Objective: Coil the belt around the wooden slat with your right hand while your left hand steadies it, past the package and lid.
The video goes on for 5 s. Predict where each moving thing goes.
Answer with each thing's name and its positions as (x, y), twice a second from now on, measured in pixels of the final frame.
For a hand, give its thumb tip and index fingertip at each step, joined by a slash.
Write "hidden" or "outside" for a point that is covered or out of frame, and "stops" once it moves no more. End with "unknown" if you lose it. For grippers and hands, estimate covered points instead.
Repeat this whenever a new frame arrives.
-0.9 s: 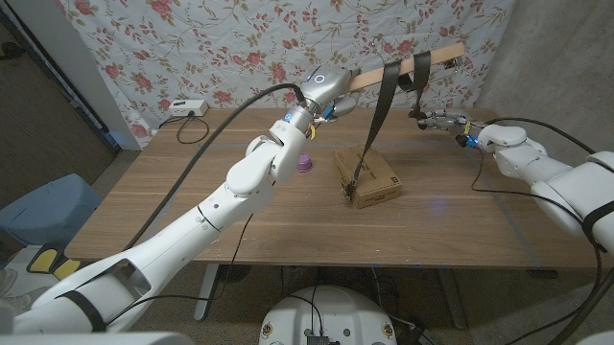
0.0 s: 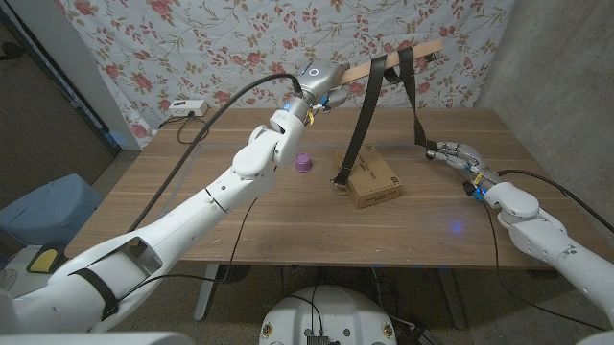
wooden slat hanger with metal clips: (385, 66) (382, 66) (383, 70) (388, 76) (392, 80) (395, 81) (395, 81) (394, 81) stops
dark belt with metal buckle: (383, 105) (385, 103) (388, 103) (394, 103) (394, 99) (394, 97) (393, 94) (390, 97) (386, 101) (383, 105) (382, 107)
left robot hand: (346, 90)/(348, 66) (346, 89)/(347, 66) (348, 92)/(349, 69) (350, 95)/(352, 72) (353, 97)/(354, 76) stops
right robot hand: (429, 154)/(431, 147) (439, 148)/(441, 140) (451, 132)/(457, 125) (478, 108)/(485, 100) (484, 80)/(486, 71) (480, 50)/(483, 41) (459, 22)/(459, 13) (439, 18)/(436, 10) (420, 21)/(416, 14) (402, 24)/(395, 17) (403, 23)/(396, 8)

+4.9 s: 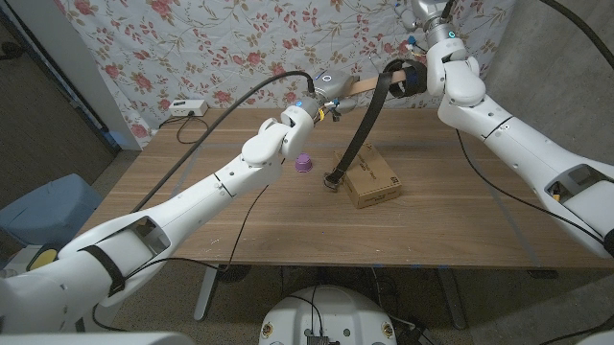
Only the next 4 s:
wooden slat hanger with metal clips: (390, 81) (386, 86) (373, 97) (362, 114) (352, 130) (348, 142) (343, 155) (340, 163) (338, 170)
dark belt with metal buckle: (383, 106) (380, 111) (376, 123) (371, 136) (368, 148) (370, 155) (373, 162) (371, 164) (368, 163)
left robot hand: (356, 100)/(358, 79) (352, 104)/(354, 84) (345, 112)/(344, 94) (338, 126)/(335, 108) (332, 139)/(326, 122) (327, 149)/(321, 132) (321, 160)/(317, 142) (323, 161)/(316, 139) (325, 160)/(316, 133)

